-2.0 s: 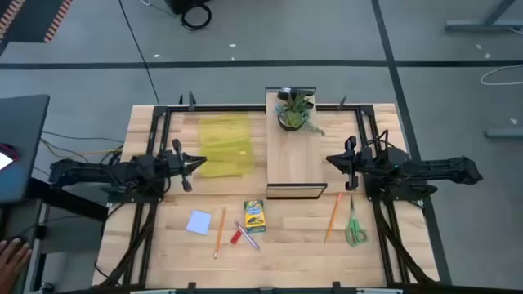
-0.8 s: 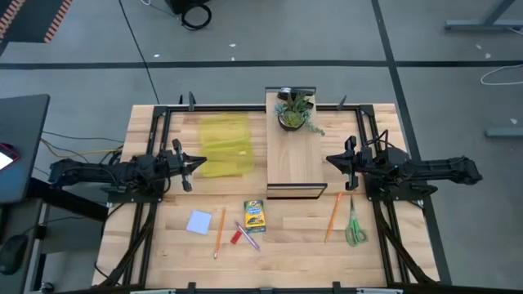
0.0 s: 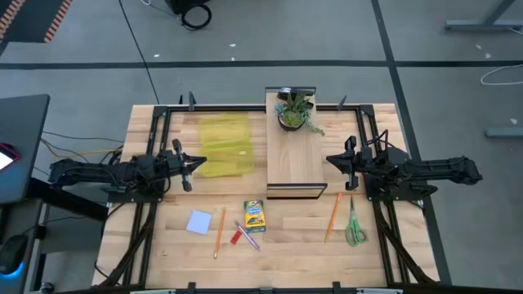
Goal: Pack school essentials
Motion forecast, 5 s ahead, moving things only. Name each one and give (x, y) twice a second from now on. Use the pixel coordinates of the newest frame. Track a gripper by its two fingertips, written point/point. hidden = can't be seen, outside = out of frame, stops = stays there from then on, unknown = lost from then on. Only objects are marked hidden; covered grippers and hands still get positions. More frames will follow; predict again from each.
robot's right gripper: (326, 158)/(326, 157) (326, 158)/(326, 157) (326, 158)/(326, 157) (330, 153)/(330, 153) (357, 131)/(357, 131) (366, 122)/(366, 121) (348, 131)/(348, 130) (326, 168)/(326, 168) (330, 192)/(328, 188) (338, 215)/(333, 207) (339, 225)/(333, 217)

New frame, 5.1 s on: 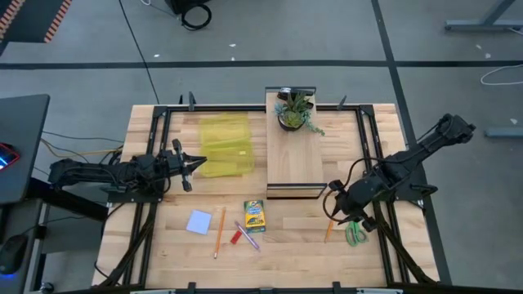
robot's right gripper: (339, 225)/(333, 218) (338, 228)/(333, 221) (338, 229)/(333, 223) (333, 231)/(328, 225) (332, 237)/(325, 231) (331, 239)/(324, 234) (332, 239)/(326, 235) (330, 237)/(327, 235) (330, 237)/(328, 236) (330, 237)/(328, 236) (324, 238)/(323, 237)

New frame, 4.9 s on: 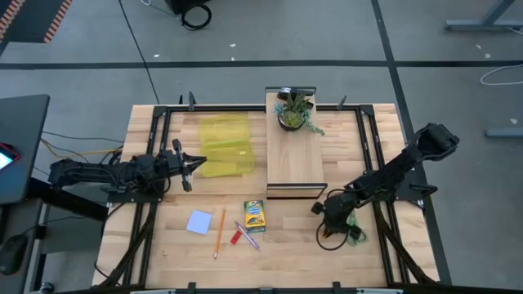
orange pencil: (333, 218) (333, 217) (332, 217) (330, 215) hidden hidden hidden hidden (298, 169) (295, 161) (293, 152)
robot's left gripper: (207, 158)/(207, 160) (207, 158)/(207, 160) (207, 158)/(207, 159) (207, 158)/(207, 160) (207, 158)/(207, 160) (207, 159)/(207, 159) (204, 156)/(204, 156) (212, 153)/(212, 154) (232, 145)/(234, 149) (264, 143)/(267, 150) (285, 148)/(288, 156)
robot's right gripper: (325, 238)/(324, 237) (324, 238)/(323, 237) (322, 237)/(320, 236) (319, 234)/(318, 232) (316, 232)/(314, 230) (309, 228)/(308, 226) (299, 215)/(298, 214) (285, 186)/(284, 184) (280, 160)/(280, 158) (278, 148)/(278, 147) (279, 136)/(280, 134)

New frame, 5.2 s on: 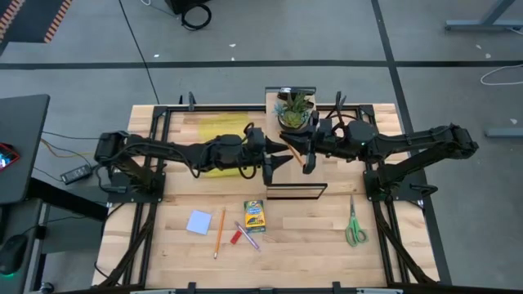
orange pencil: (292, 149) (292, 147) (292, 147) (290, 145) (288, 141) (272, 130) (251, 126) (233, 143) (230, 154) (224, 163) (221, 167)
robot's left gripper: (290, 146)/(293, 155) (291, 141)/(293, 148) (292, 142)/(293, 146) (292, 143)/(293, 145) (289, 138)/(290, 139) (272, 119)/(273, 121) (251, 126)/(252, 128) (235, 142)/(236, 144) (234, 154)/(235, 156) (226, 163)/(227, 165) (224, 167)/(225, 171)
robot's right gripper: (280, 134)/(280, 132) (281, 132)/(281, 130) (281, 134)/(281, 132) (281, 134)/(281, 131) (286, 135)/(287, 125) (299, 129)/(302, 119) (303, 129)/(305, 119) stops

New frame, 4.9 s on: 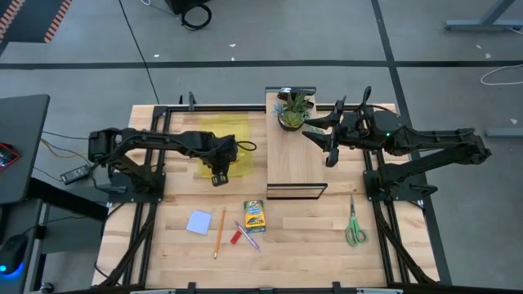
robot's left gripper: (225, 167)/(225, 170) (225, 166)/(226, 174) (241, 160)/(242, 166) (243, 161)/(244, 167) (245, 164)/(245, 170) (239, 168)/(239, 170) (236, 168)/(237, 172) (235, 166)/(235, 172) (224, 193)/(224, 202) (220, 211)/(224, 217) (221, 210)/(226, 214)

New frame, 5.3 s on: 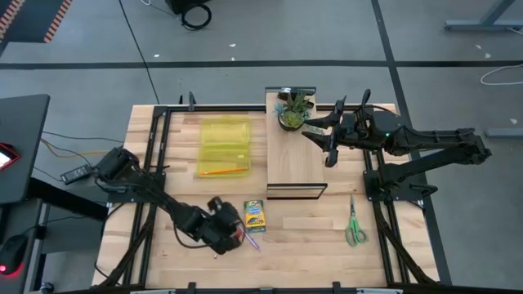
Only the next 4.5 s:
robot's left gripper: (238, 217)/(241, 223) (238, 219)/(236, 224) (239, 222)/(237, 226) (241, 221)/(237, 227) (241, 222)/(238, 228) (239, 228)/(236, 233) (237, 229)/(237, 230) (238, 227)/(238, 228) (239, 226)/(238, 228) (246, 224)/(243, 230)

